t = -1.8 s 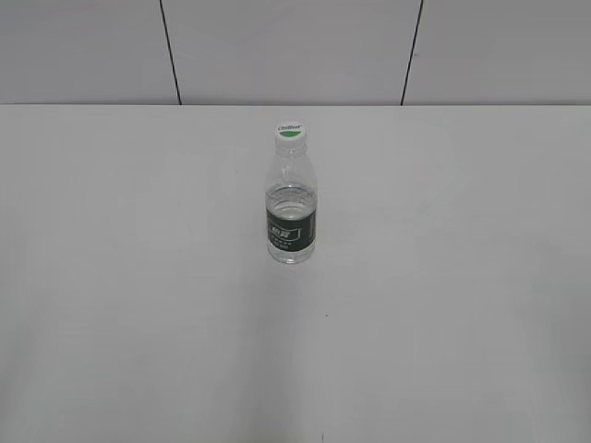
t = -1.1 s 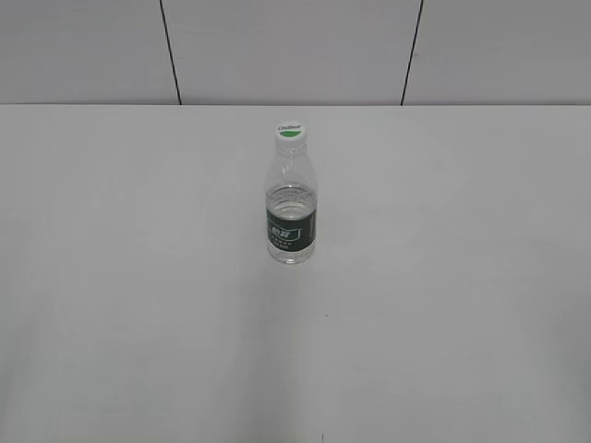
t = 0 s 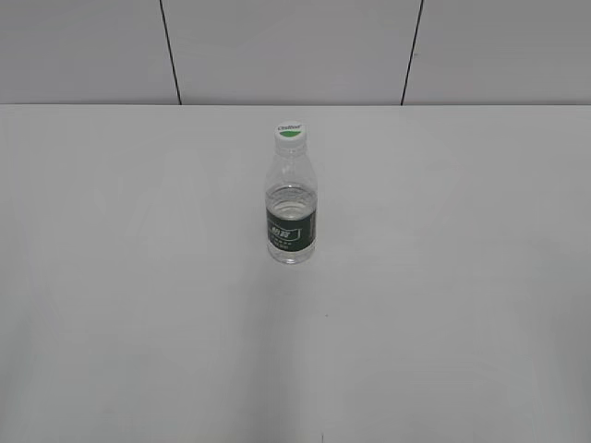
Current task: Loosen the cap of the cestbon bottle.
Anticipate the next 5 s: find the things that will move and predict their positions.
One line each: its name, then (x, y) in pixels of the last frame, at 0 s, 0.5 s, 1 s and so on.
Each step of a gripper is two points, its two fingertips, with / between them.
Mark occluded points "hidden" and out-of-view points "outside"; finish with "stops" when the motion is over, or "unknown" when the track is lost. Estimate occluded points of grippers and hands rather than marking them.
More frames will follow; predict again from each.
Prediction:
robot's left gripper: outside outside outside outside outside outside/(33, 109) (71, 148)/(105, 162) (139, 175)/(171, 199) (203, 186)/(220, 218) (272, 196)/(286, 230) (308, 195)/(323, 229)

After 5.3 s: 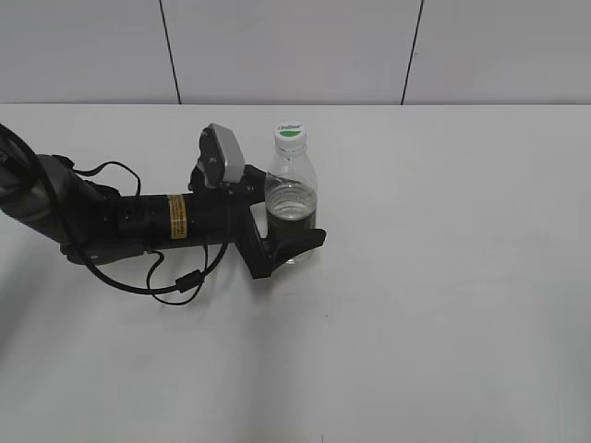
clear water bottle with green label: (291, 199) (292, 201) (295, 209) (299, 221) (311, 232) (320, 238) (327, 243) stops
white and green bottle cap: (290, 134) (291, 136) (295, 144) (299, 155) (311, 164) (322, 169) (331, 172) (335, 174) stops
robot's left gripper: (309, 197)/(325, 231) (310, 204)/(321, 226) (317, 217)/(325, 241) (320, 225)/(327, 249) (327, 237)/(332, 262) (352, 255)/(356, 282) stops
robot's right gripper: outside outside outside outside outside (585, 146)/outside (369, 125)/(415, 107) (324, 178)/(366, 158) (318, 179)/(354, 162) (319, 190)/(344, 178) (330, 194)/(335, 171)

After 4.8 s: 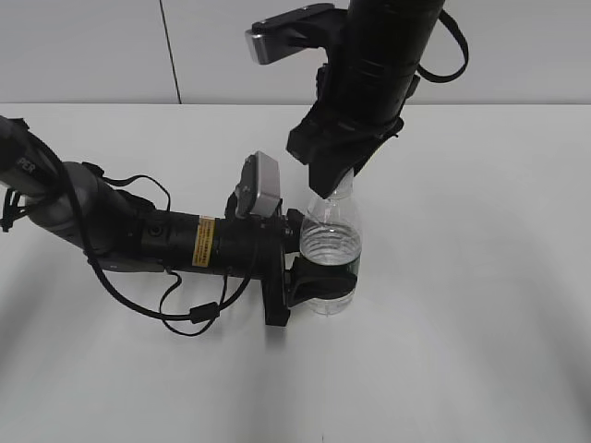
clear water bottle with green label: (331, 245) (331, 243) (330, 241) (330, 241) (330, 241) (330, 241) (330, 241) (330, 241) (330, 241) (330, 239) (328, 232)
white and green bottle cap: (337, 174) (336, 170) (331, 151) (334, 114) (352, 102) (395, 89) (436, 132) (472, 198) (466, 257) (457, 265) (454, 268)
robot's left gripper: (351, 254)/(356, 281) (352, 254)/(357, 281) (351, 253)/(357, 279) (351, 253)/(356, 279) (351, 253)/(356, 279) (351, 253)/(356, 279) (351, 252)/(356, 279) (351, 252)/(356, 279) (351, 252)/(356, 279) (351, 251)/(356, 277) (347, 241)/(355, 266)
robot's right gripper: (323, 192)/(341, 175) (345, 193)/(332, 169) (345, 175)/(322, 155) (338, 139)/(316, 115) (340, 119)/(357, 101) (355, 106)/(383, 100) (458, 90)/(487, 87) (470, 204)/(497, 201) (448, 264)/(472, 262) (433, 265)/(476, 261) (431, 255)/(478, 251)

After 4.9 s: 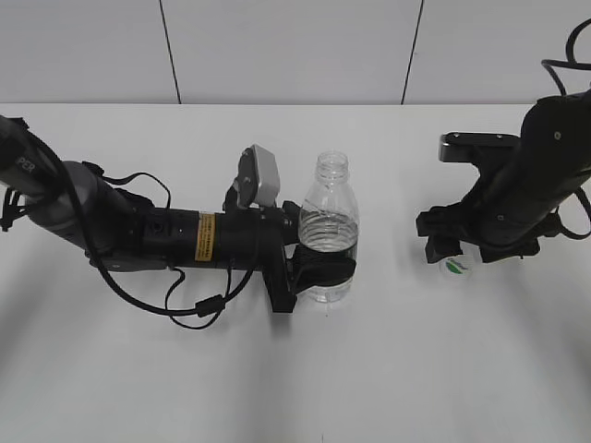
robot's left gripper: (347, 242)/(355, 266) (342, 240)/(353, 275) (306, 251)/(310, 287) (238, 186)/(249, 218) (74, 114)/(110, 139) (18, 193)/(59, 214) outside/(10, 211) outside outside outside outside
robot's right gripper: (431, 260)/(478, 256) (433, 244)/(481, 241) (442, 213)/(492, 210) (448, 197)/(499, 193) (463, 191)/(515, 184) (531, 175)/(588, 156) outside outside outside outside outside

